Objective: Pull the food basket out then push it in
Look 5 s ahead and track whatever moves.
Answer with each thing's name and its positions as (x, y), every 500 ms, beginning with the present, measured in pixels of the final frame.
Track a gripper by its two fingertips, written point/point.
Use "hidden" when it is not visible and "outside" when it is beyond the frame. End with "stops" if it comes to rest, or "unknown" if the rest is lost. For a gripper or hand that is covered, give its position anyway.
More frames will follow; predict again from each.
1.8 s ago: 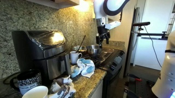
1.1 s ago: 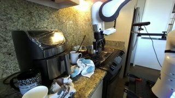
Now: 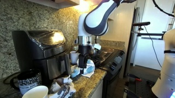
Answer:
black air fryer basket with steel front and handle: (53, 67) (53, 67) (53, 67) (53, 67) (53, 67) (53, 67) (53, 67) (53, 67) (54, 67) (56, 68) (57, 68)
gripper: (85, 68)/(82, 73) (76, 68)/(72, 74) (72, 66)/(66, 71) (71, 65)/(65, 69) (71, 65)/(65, 70) (71, 65)/(64, 70) (69, 68)/(65, 71) (69, 68)/(67, 70) (71, 67)/(68, 69) (77, 66)/(74, 68) (83, 66)/(81, 68)

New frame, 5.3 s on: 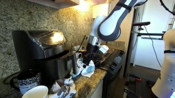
gripper: (87, 65)/(84, 67) (90, 63)/(86, 67) (89, 67)/(86, 72) (88, 69)/(85, 74) (83, 70)/(80, 76) (78, 67)/(74, 73) (77, 66)/(74, 73) (76, 65)/(73, 72) (74, 63)/(71, 69) (71, 66)/(70, 69) (71, 66)/(70, 69)

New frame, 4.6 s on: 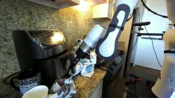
black air fryer basket with steel front and handle: (56, 68) (56, 68) (56, 68) (56, 68) (56, 68) (56, 68) (57, 68) (58, 69) (59, 69) (61, 69) (62, 70)
white cloth with brown and grey pattern: (63, 89) (63, 89) (63, 89) (63, 89) (63, 89) (64, 89) (64, 89) (65, 90) (67, 91) (68, 91) (70, 92)
gripper: (71, 66)/(70, 69) (71, 66)/(70, 69) (71, 66)/(70, 69) (71, 67)/(69, 69) (70, 68)/(69, 71) (70, 69)/(69, 71) (72, 69)/(71, 72) (74, 70)/(74, 72) (77, 70)/(76, 72) (79, 70)/(78, 73) (80, 70)/(80, 73)

